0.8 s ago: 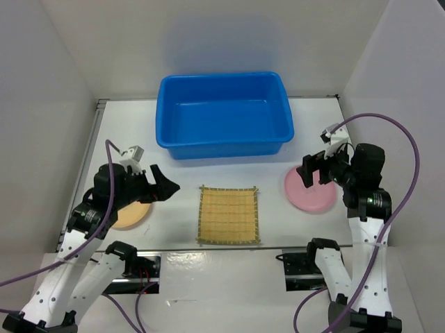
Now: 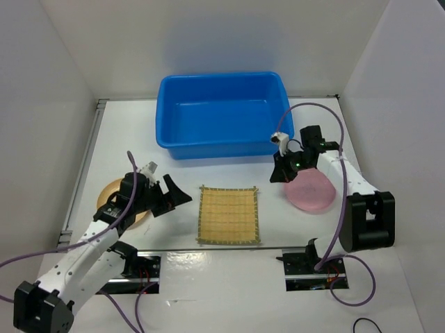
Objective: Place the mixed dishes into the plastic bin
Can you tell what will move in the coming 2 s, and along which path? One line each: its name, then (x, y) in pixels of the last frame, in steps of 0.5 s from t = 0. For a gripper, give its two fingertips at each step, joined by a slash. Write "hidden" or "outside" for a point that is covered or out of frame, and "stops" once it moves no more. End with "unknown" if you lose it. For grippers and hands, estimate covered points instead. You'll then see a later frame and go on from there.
bamboo mat: (229, 215) (229, 215) (231, 214) (229, 209) (223, 195)
robot's left gripper: (176, 207)/(191, 199) (184, 218)/(201, 212) (198, 214)/(213, 209) (208, 212)/(212, 211) (204, 199)/(205, 199)
robot's right gripper: (270, 180)/(270, 180) (250, 201)/(250, 201) (248, 198)/(248, 198) (249, 197)/(249, 197) (264, 179)/(264, 179)

